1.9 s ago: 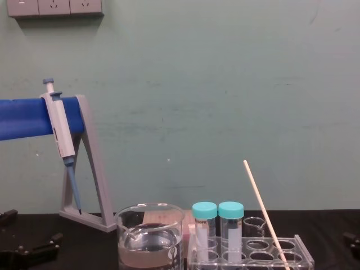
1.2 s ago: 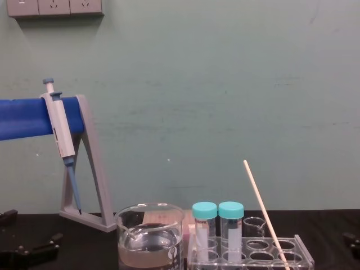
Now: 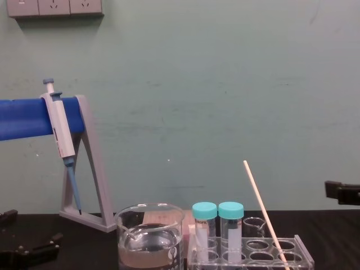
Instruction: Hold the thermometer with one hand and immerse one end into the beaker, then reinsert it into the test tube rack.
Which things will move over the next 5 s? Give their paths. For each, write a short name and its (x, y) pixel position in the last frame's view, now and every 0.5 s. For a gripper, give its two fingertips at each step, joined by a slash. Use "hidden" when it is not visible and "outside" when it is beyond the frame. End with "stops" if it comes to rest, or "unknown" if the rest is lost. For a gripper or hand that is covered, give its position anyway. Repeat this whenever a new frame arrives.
thin white thermometer rod: (272, 228) (272, 228) (272, 228) (272, 228) (272, 228) (272, 228) (270, 228) (270, 226) (274, 220) (277, 135) (251, 74)
right gripper: (327, 189)/(359, 183) (292, 209)/(326, 191) (271, 196)/(304, 185) (256, 195)/(288, 187) (244, 200)/(276, 191) (245, 198)/(273, 191) (243, 193)/(260, 189) (244, 188)/(252, 186) (253, 179)/(256, 178) (262, 93)/(266, 94) (241, 26)/(245, 27)

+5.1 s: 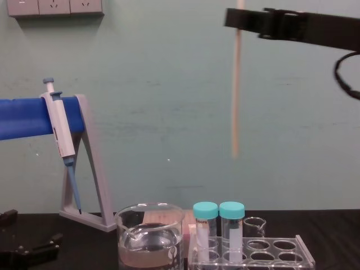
thin white thermometer rod: (237, 69) (172, 97) (157, 138) (151, 166) (148, 183) (148, 189) (149, 195) (149, 198) stops
right gripper: (227, 17)/(232, 19) (161, 53)/(165, 53) (148, 94)/(152, 93) (141, 126)/(146, 124) (136, 143)/(141, 141) (137, 149)/(142, 147) (137, 155)/(143, 153) (138, 159)/(143, 157) stops

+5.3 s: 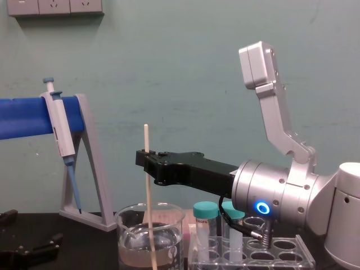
thin white thermometer rod: (149, 198) (149, 198) (149, 198) (149, 198) (149, 198) (149, 198) (149, 198) (149, 198) (149, 198) (149, 192) (168, 165)
right gripper: (138, 159)/(143, 156) (138, 159)/(143, 156) (138, 159)/(143, 156) (138, 159)/(143, 156) (138, 159)/(143, 156) (138, 159)/(143, 156) (138, 159)/(143, 156) (138, 159)/(143, 156) (138, 159)/(143, 156) (138, 152)/(143, 150) (159, 123)/(163, 122)

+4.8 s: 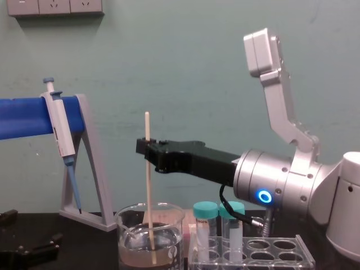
thin white thermometer rod: (149, 187) (196, 133) (244, 78) (285, 108) (293, 145) (288, 163) (286, 171) (286, 182) (287, 200) (287, 209) (286, 218)
right gripper: (138, 146)/(143, 145) (189, 89)/(194, 89) (239, 32)/(244, 34) (278, 65)/(283, 66) (285, 104)/(289, 104) (279, 123)/(283, 121) (279, 131)/(283, 129) (279, 143)/(283, 142) (278, 161)/(283, 159) (278, 168)/(285, 165) (273, 168)/(291, 165)

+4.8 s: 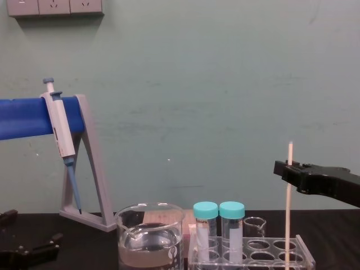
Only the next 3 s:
thin white thermometer rod: (288, 213) (282, 227) stops
right gripper: (276, 168)/(288, 165) (269, 168)/(296, 165) (292, 191)/(328, 185) (314, 214)/(359, 205) stops

